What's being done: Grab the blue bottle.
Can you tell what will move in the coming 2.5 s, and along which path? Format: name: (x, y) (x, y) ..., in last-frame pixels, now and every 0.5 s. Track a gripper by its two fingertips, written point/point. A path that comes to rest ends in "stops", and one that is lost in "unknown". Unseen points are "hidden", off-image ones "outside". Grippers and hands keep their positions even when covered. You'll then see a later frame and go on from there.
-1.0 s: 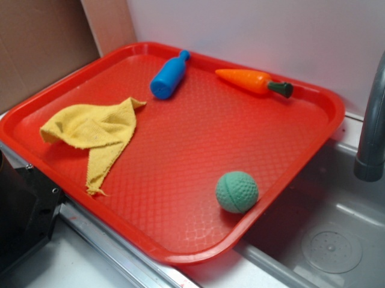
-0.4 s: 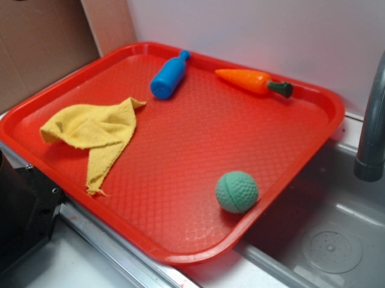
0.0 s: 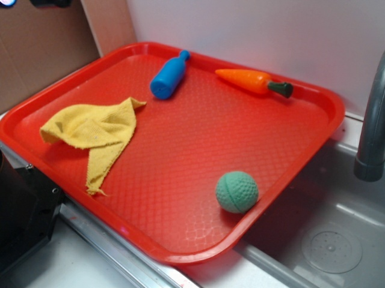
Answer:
blue plastic bottle: (169, 76) (169, 76) (170, 76) (172, 77) (160, 66) (127, 39)
black robot gripper: (6, 6)/(41, 5) (64, 30)/(104, 28) (109, 51)/(145, 51) (151, 72)/(182, 75) (147, 66)/(177, 69) (117, 41)/(148, 45)

